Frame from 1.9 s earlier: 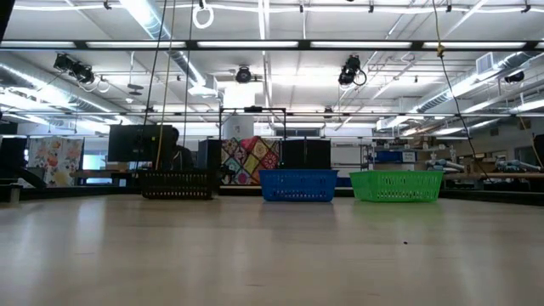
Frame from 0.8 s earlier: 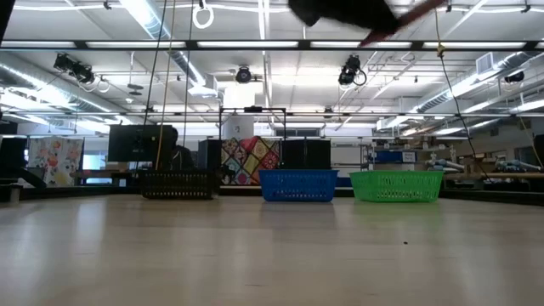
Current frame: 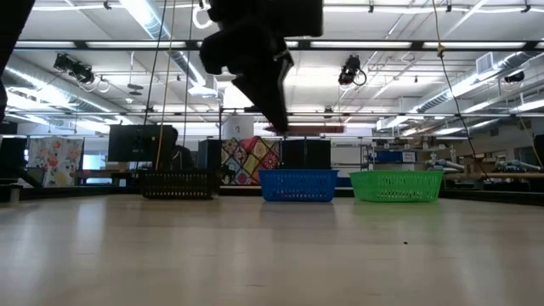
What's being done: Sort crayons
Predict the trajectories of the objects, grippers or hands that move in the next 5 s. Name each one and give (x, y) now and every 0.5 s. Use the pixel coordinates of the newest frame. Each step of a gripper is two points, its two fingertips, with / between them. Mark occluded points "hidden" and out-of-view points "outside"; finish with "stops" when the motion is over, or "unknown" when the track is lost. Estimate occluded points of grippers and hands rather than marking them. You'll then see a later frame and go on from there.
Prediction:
red crayon: (305, 129) (253, 120) (215, 147) (188, 166) hidden hidden hidden hidden hidden hidden hidden
robot's left gripper: (288, 128)/(288, 129) (241, 122)/(240, 122) (196, 141)/(196, 141) (177, 164)/(177, 165) (170, 167)/(171, 167) (196, 121)/(197, 118) (177, 26)/(176, 18) (151, 1)/outside (158, 24)/(154, 16) (166, 69)/(165, 66) (161, 103)/(160, 101)

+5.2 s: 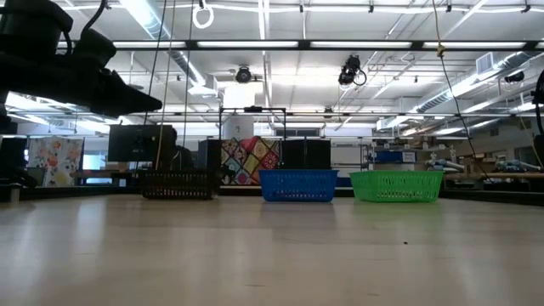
robot's left gripper: (162, 105)/(161, 103) (156, 102)/(152, 100) (147, 115)/(143, 113) (145, 121)/(141, 119) (145, 121)/(141, 119) (145, 90)/(141, 86) (141, 77)/(137, 73) stops

